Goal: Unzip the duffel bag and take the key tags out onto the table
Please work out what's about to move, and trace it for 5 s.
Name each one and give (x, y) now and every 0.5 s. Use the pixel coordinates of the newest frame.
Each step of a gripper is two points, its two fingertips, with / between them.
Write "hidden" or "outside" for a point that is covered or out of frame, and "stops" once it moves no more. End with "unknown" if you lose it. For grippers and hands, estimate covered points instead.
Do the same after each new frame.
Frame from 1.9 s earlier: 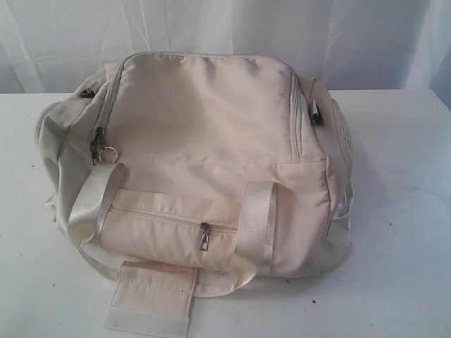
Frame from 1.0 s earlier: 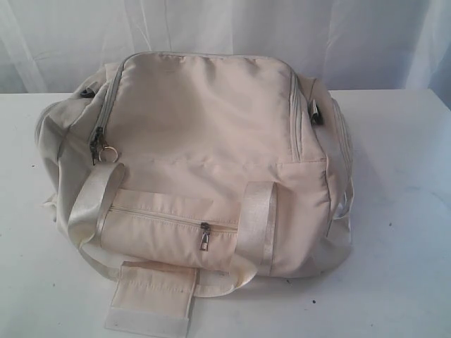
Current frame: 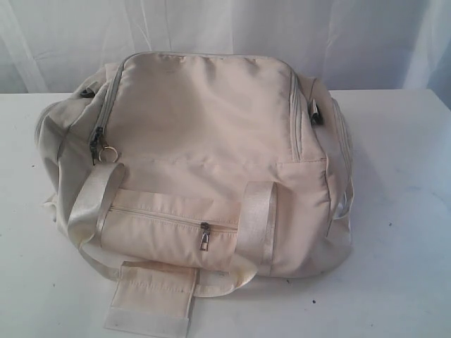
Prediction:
beige duffel bag: (196, 168) (196, 168) (196, 168) (196, 168) (196, 168) (197, 169) (194, 175) (187, 180) stops
robot's left gripper: outside outside outside outside (35, 177)/(39, 178) (68, 187)/(72, 187) (63, 219)/(66, 220) (53, 232)/(57, 232) stops
robot's right gripper: outside outside outside (360, 172)/(360, 172) (333, 167)/(334, 167) (307, 163)/(307, 163) (307, 163)/(307, 163) (209, 144)/(225, 137) (110, 169)/(134, 151) (88, 204)/(112, 185) (92, 196)/(96, 192)

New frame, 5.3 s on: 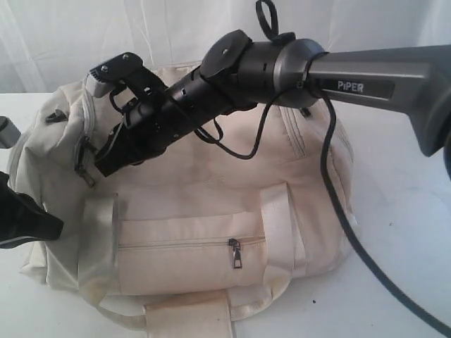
beige duffel bag: (187, 180) (187, 180) (187, 180) (187, 183) (188, 187) (180, 200) (176, 206) (175, 206) (178, 205) (176, 207) (175, 208)
robot's left gripper: (54, 228)/(58, 228) (55, 227)/(58, 227) (56, 232)/(60, 231) (55, 245)/(58, 245) (56, 254)/(60, 254) (46, 290)/(50, 289) (11, 284)/(57, 279) (14, 139)/(56, 136) (68, 161)/(103, 155) (85, 182)/(95, 182) (57, 189)/(68, 190)
robot's right gripper: (100, 161)/(101, 160) (103, 105)/(104, 105) (99, 66)/(100, 65) (106, 64)/(107, 64) (116, 58)/(117, 57) (99, 67)/(100, 66) (90, 101)/(90, 101) (81, 77)/(82, 77) (82, 66)/(83, 66) (87, 72)/(88, 72) (116, 75)/(117, 75)

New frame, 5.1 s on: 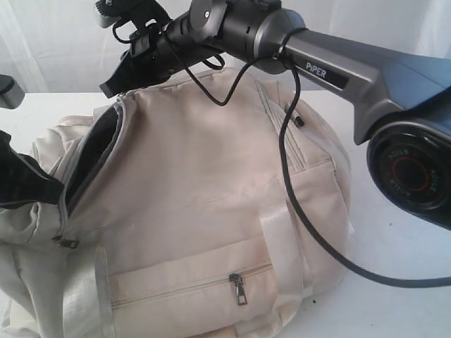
robot's left gripper: (52, 190)/(63, 191) (43, 195)/(54, 196) (40, 196)/(51, 198) (36, 196)/(47, 198) (33, 199)/(44, 201) (34, 198)/(45, 200) (36, 102)/(88, 107) (222, 83)/(260, 99) (226, 73)/(253, 96) (218, 56)/(247, 84) (205, 74)/(226, 92)
robot's right gripper: (121, 76)/(122, 75) (146, 75)/(147, 75) (158, 85)/(158, 85) (184, 73)/(184, 73) (244, 58)/(245, 58) (270, 61)/(271, 60) (255, 50)/(255, 50) (250, 54)/(251, 54) (259, 54)/(259, 54) (257, 60)/(257, 60) (257, 61)/(257, 61)

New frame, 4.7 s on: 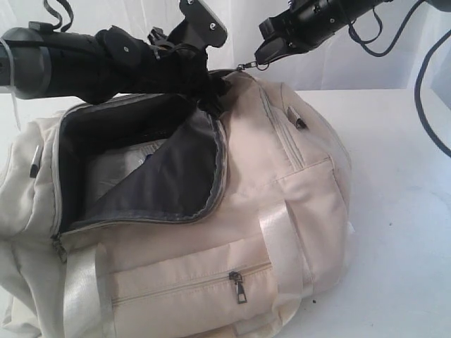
robot's left gripper: (205, 61)/(234, 86) (213, 82)/(218, 85) (204, 70)/(208, 73) (202, 72)/(206, 75) (198, 73)/(203, 76) (190, 74)/(194, 76) (192, 78)/(196, 80) (193, 87)/(198, 89) (187, 89)/(191, 91) (192, 84)/(196, 86) (153, 71)/(179, 84)
robot's right gripper: (257, 60)/(257, 60) (257, 61)/(257, 61) (270, 70)/(271, 70) (290, 64)/(291, 64) (298, 63)/(299, 63) (306, 71)/(307, 72) (320, 78)/(321, 78) (337, 99)/(339, 99) (363, 168)/(364, 168) (371, 191)/(377, 192) (358, 184)/(403, 185)

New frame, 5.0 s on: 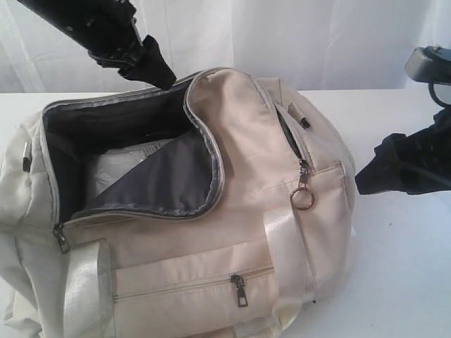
robot's left gripper: (153, 71)/(179, 84) (113, 125)/(139, 139) (139, 177)/(162, 198) (158, 182)/(165, 231) (160, 195)/(160, 200) outside outside outside outside stops
robot's right gripper: (358, 184)/(403, 185) (359, 180)/(404, 181) (359, 180)/(404, 180) (359, 180)/(404, 180) (359, 180)/(404, 180) (359, 180)/(404, 180) (359, 180)/(404, 180) (341, 155)/(384, 165) (230, 75)/(255, 85) (206, 132)/(231, 112) (191, 159)/(198, 152)

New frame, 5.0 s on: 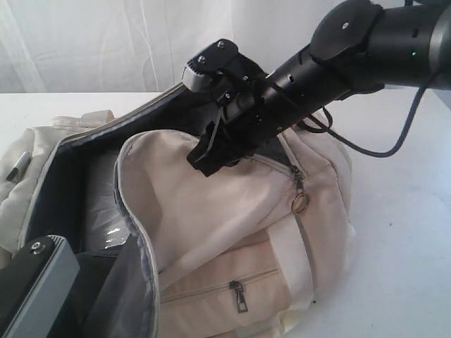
beige duffel bag: (175, 210) (175, 213) (176, 218) stops
bunch of colourful key tags: hidden hidden (170, 184) (170, 184) (170, 184) (170, 184) (170, 184) (170, 184) (170, 184) (173, 185) (184, 186)
robot's left gripper: outside outside outside outside outside outside (44, 296)/(45, 300) outside outside outside outside
robot's right gripper: (190, 163)/(201, 152) (248, 182)/(249, 180) (319, 283)/(320, 281) (296, 318)/(321, 281) (223, 139)/(260, 114) (232, 293)/(247, 282) (240, 275)/(240, 275) (209, 176)/(209, 176) (191, 206)/(194, 195) (195, 217)/(196, 186) (196, 192)/(199, 180)

